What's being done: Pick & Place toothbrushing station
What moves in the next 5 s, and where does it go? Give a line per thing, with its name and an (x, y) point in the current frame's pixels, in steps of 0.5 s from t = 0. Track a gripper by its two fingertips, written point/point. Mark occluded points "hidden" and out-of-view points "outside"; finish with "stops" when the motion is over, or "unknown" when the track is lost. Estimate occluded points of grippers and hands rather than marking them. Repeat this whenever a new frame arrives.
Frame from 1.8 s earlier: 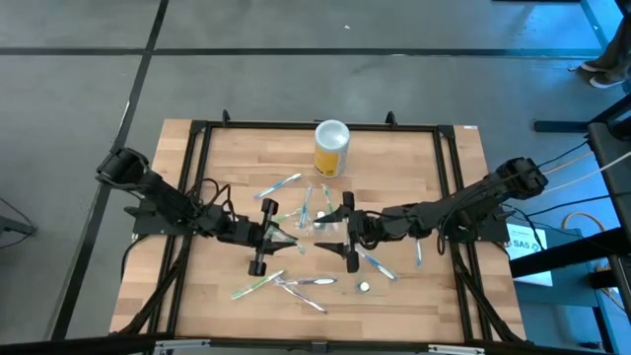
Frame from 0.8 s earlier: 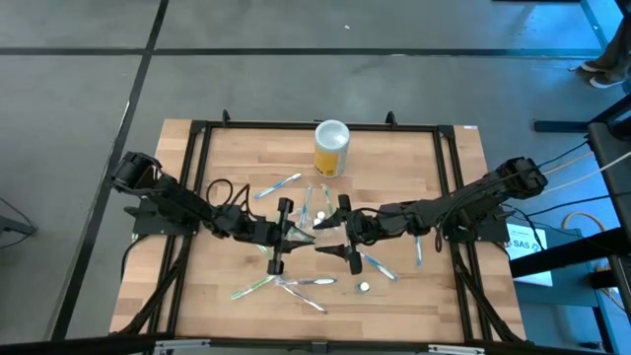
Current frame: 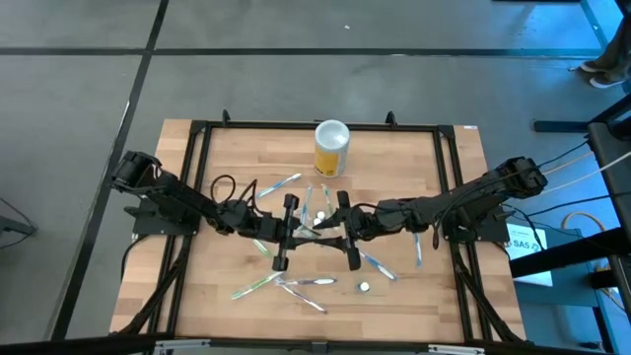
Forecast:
green toothbrush in clear wrapper: (307, 234) (310, 233) (310, 232) (322, 224) (334, 217) (344, 212) (341, 217) (334, 221) (326, 225) stops
robot's left gripper: (321, 237)/(320, 239) (321, 237)/(321, 239) (322, 235)/(321, 239) (321, 230)/(319, 245) (313, 220)/(316, 238) (313, 233)/(315, 250) (307, 225)/(307, 239) (311, 227)/(309, 238) (316, 228)/(313, 238) (326, 231)/(323, 240) (329, 229)/(327, 237)
robot's right gripper: (314, 240)/(313, 228) (313, 236)/(313, 234) (313, 235)/(313, 234) (313, 232)/(313, 231) (330, 220)/(330, 219) (356, 207)/(356, 206) (352, 204)/(352, 203) (335, 209)/(335, 209) stops

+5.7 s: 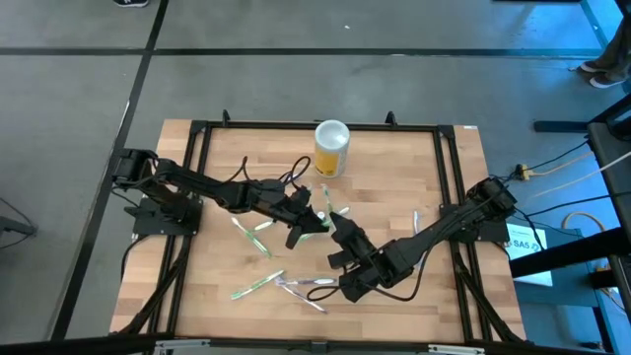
green toothbrush in clear wrapper: (323, 225) (317, 215) (310, 206) (308, 202) (308, 202) (308, 202) (306, 202) (307, 202) (308, 204) (308, 207) (309, 212)
robot's left gripper: (329, 230)/(329, 231) (329, 232)/(329, 232) (319, 215)/(319, 215) (305, 203)/(305, 204) (301, 203)/(302, 204) (311, 204)/(312, 205) (309, 204)/(309, 205) (312, 207)/(312, 208) (311, 204)/(312, 206) (311, 204)/(312, 209) (309, 203)/(312, 212)
robot's right gripper: (333, 213)/(331, 211) (340, 215)/(338, 213) (347, 224)/(349, 220) (357, 216)/(364, 207) (355, 211)/(364, 201) (352, 210)/(359, 201) stops

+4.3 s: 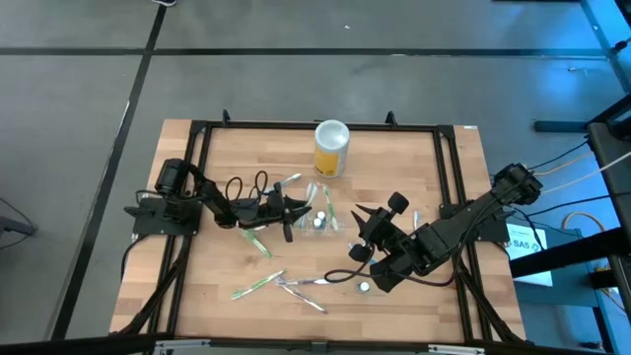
robot's left gripper: (311, 204)/(312, 208) (310, 202)/(312, 210) (309, 206)/(312, 216) (305, 211)/(308, 222) (297, 218)/(300, 230) (292, 231)/(294, 243) stops
robot's right gripper: (353, 210)/(357, 205) (352, 211)/(357, 204) (353, 210)/(357, 205) (351, 221)/(356, 213) (351, 259)/(352, 241) (356, 283)/(355, 267) (365, 279)/(370, 260) (365, 294)/(370, 277) (362, 293)/(369, 276) stops

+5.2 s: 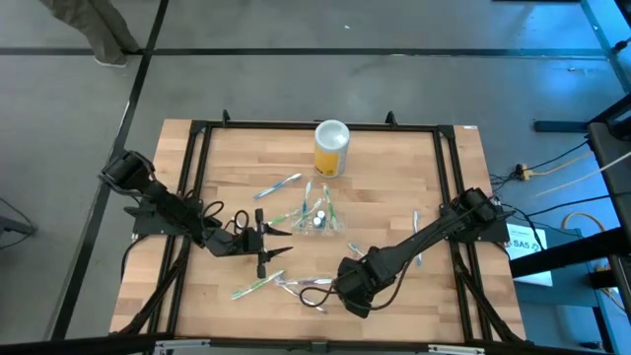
robot's left gripper: (293, 236)/(293, 247) (293, 236)/(293, 247) (293, 231)/(294, 242) (292, 218)/(295, 228) (292, 223)/(295, 234) stops
robot's right gripper: (364, 289)/(367, 282) (365, 289)/(367, 283) (366, 285)/(368, 279) (343, 256)/(345, 249) (327, 228)/(328, 221) (328, 226)/(329, 219) (329, 227)/(330, 220) (329, 224)/(331, 218) (329, 228)/(330, 222) stops

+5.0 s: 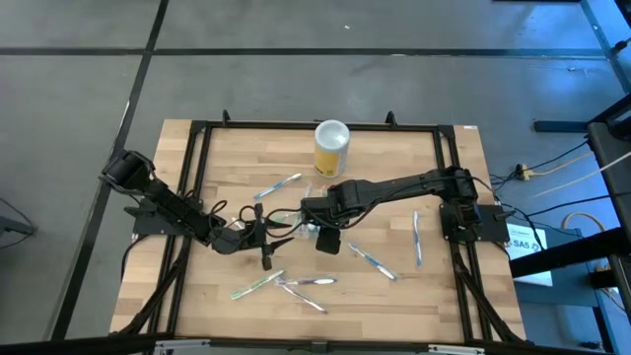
robot's left gripper: (292, 227)/(294, 238) (292, 227)/(294, 238) (294, 232)/(295, 243) (293, 235)/(294, 247) (293, 235)/(294, 247) (293, 234)/(294, 245) (295, 233)/(296, 244) (295, 237)/(295, 249) stops
robot's right gripper: (327, 231)/(330, 220) (330, 231)/(332, 221) (354, 254)/(356, 244) (375, 264)/(376, 252) (389, 242)/(391, 237) (382, 247)/(384, 242) (375, 247)/(380, 236) (374, 247)/(378, 237) (366, 252)/(370, 242) (361, 261)/(364, 251) (358, 254)/(362, 246)

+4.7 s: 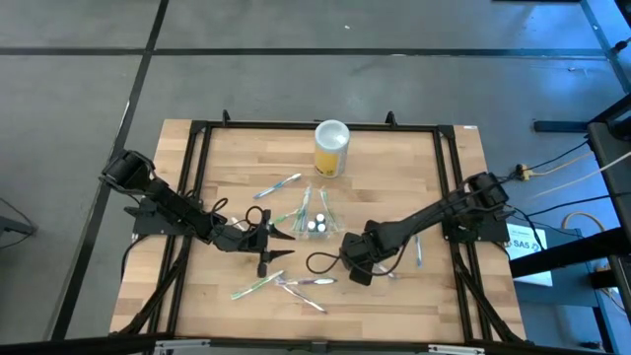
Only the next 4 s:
blue toothbrush in clear wrapper: (374, 262) (369, 257) (375, 263) (382, 268) (376, 249) (370, 232) (366, 219) (360, 209) (347, 210)
robot's right gripper: (360, 260)/(363, 250) (361, 253)/(363, 248) (363, 256)/(364, 256) (372, 263)/(372, 263) (365, 251)/(365, 251) (372, 224)/(372, 224) (370, 220)/(370, 220) (362, 207)/(362, 207) (346, 207)/(346, 207)

